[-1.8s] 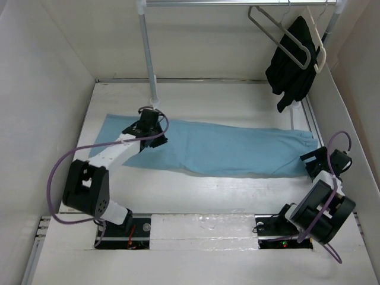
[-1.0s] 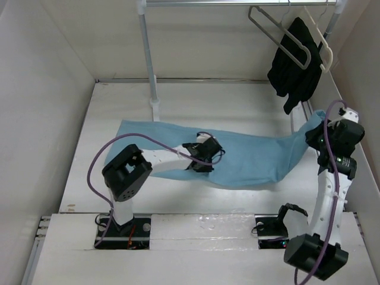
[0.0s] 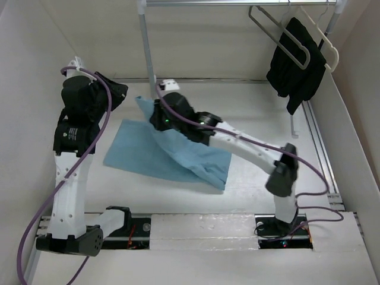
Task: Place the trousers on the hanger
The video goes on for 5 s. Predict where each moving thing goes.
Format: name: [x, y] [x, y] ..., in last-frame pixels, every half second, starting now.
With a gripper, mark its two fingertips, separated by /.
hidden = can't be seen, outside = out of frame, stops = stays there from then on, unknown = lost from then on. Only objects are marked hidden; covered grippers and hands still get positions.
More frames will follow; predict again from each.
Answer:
light blue trousers: [170, 152] [158, 156] [158, 156] [158, 156] [158, 154] [173, 156] stops
robot's left gripper: [123, 88]/[126, 85] [107, 78]/[111, 75] [115, 135]/[119, 131] [129, 135]/[133, 132] [116, 143]/[120, 140] [104, 140]/[107, 137] [170, 118]/[172, 118] [209, 143]/[211, 144] [208, 146]/[210, 147] [207, 145]/[209, 145] [205, 140]/[208, 140]
robot's right gripper: [151, 119]/[152, 119] [121, 159]/[138, 154] [191, 141]/[201, 137] [207, 177]/[220, 173] [210, 180]/[210, 180] [226, 175]/[237, 172] [245, 75]/[245, 75] [304, 27]/[311, 25] [293, 40]/[308, 37] [290, 48]/[302, 45] [289, 51]/[289, 51]

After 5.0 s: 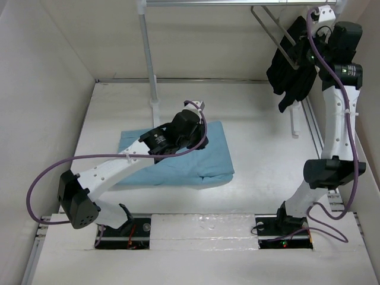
grey hanger: [277, 34] [280, 40] [254, 83] [247, 105] [244, 110] [239, 115] [236, 116] [235, 115] [235, 117] [235, 117] [235, 121]
robot's left gripper: [205, 140]/[208, 141] [210, 116]/[219, 116] [236, 98]/[247, 98] [244, 112]/[255, 113] [240, 120]/[251, 119] [240, 95]/[251, 95] [236, 106]/[248, 105] [230, 110]/[243, 110] [231, 107]/[243, 106] [237, 109]/[239, 109] [235, 113]/[236, 113]
robot's right gripper: [289, 50]/[289, 50] [292, 57]/[292, 57] [269, 100]/[269, 100] [260, 122]/[260, 122] [259, 127]/[259, 127] [256, 129]/[256, 129] [252, 132]/[252, 132] [254, 129]/[255, 129] [252, 131]/[252, 131] [250, 131]/[251, 131] [242, 136]/[258, 129]

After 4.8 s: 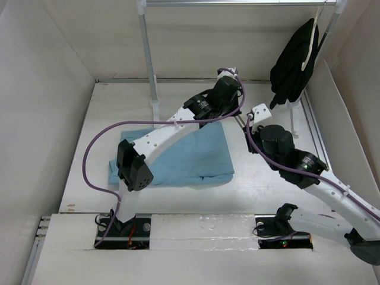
grey hanger: [236, 117] [233, 130] [232, 136] [233, 131] [234, 125] [233, 124] [233, 124] [237, 126] [238, 127] [239, 132] [236, 138]
robot's left gripper: [237, 109]/[239, 109] [223, 128]/[224, 128] [234, 114]/[235, 114] [233, 115]/[236, 115] [231, 115]/[245, 113] [226, 127]/[239, 124] [232, 133]/[241, 129] [239, 124]/[251, 118] [245, 123]/[248, 121] [243, 127]/[244, 126] [232, 133]/[234, 132]
robot's right gripper: [247, 133]/[254, 130] [251, 140]/[253, 139] [242, 136]/[260, 125] [253, 137]/[253, 137] [253, 138]/[253, 138] [253, 135]/[253, 135] [254, 136]/[254, 136] [254, 138]/[254, 138] [254, 138]/[254, 138] [244, 147]/[256, 140] [237, 151]/[255, 139]

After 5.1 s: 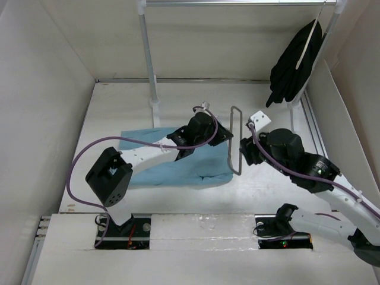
light blue trousers: [173, 156] [173, 156] [173, 156] [173, 156] [173, 156] [173, 156] [173, 156] [173, 156] [179, 155] [190, 154] [195, 153]
grey hanger: [235, 140] [232, 142] [232, 148] [230, 149] [227, 148] [226, 148] [224, 147] [225, 147] [225, 148] [220, 151] [209, 154]
robot's left gripper: [231, 136]/[233, 135] [228, 138]/[230, 137] [229, 149]/[230, 148] [225, 148]/[227, 147] [224, 148]/[225, 147] [224, 148]/[225, 147] [223, 147]/[224, 146] [222, 147]/[224, 146] [222, 148]/[223, 147] [217, 151]/[218, 150] [205, 155]/[207, 154]
robot's right gripper: [241, 147]/[251, 140] [240, 146]/[240, 146] [232, 145]/[236, 144] [232, 152]/[236, 151] [227, 152]/[232, 152] [225, 152]/[230, 152] [225, 152]/[228, 152] [227, 151]/[227, 151] [236, 146]/[236, 146] [248, 146]/[248, 146] [252, 141]/[252, 141]

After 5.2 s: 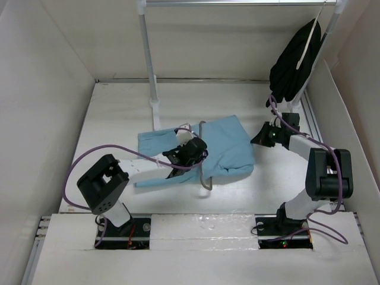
light blue trousers: [197, 152] [198, 152] [199, 153] [202, 154] [200, 152] [200, 144] [210, 133] [216, 119] [220, 124] [229, 99] [253, 70]
grey hanger: [204, 155] [198, 154] [197, 155] [200, 154] [204, 143] [211, 128] [217, 122] [216, 114] [217, 109] [230, 80] [262, 48]
robot's left gripper: [199, 152]/[201, 152] [194, 151]/[196, 151] [192, 152]/[193, 151] [195, 154]/[197, 153] [205, 132]/[207, 131] [211, 116]/[213, 116] [219, 117]/[221, 117] [218, 108]/[220, 108] [212, 92]/[223, 89] [191, 80]/[202, 77] [184, 105]/[194, 103]
robot's right gripper: [253, 141]/[253, 141] [254, 142]/[254, 142] [258, 144]/[258, 144] [257, 145]/[265, 147] [252, 131]/[254, 130] [215, 142]/[221, 140] [200, 141]/[205, 142] [208, 140]/[209, 141] [215, 125]/[217, 126] [223, 94]/[223, 96] [251, 57]/[251, 59]

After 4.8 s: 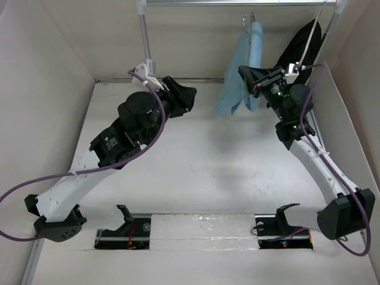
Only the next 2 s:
light blue trousers: [242, 72] [273, 67] [269, 61] [273, 64] [257, 71]
grey hanger: [251, 52] [285, 40] [285, 38] [286, 41] [277, 42]
robot's left gripper: [185, 91]/[194, 88] [186, 120]/[195, 118] [188, 126]/[197, 124] stops
robot's right gripper: [241, 65]/[241, 67] [264, 45]/[263, 47] [269, 37]/[267, 40] [271, 40]/[270, 44] [280, 30]/[275, 44]

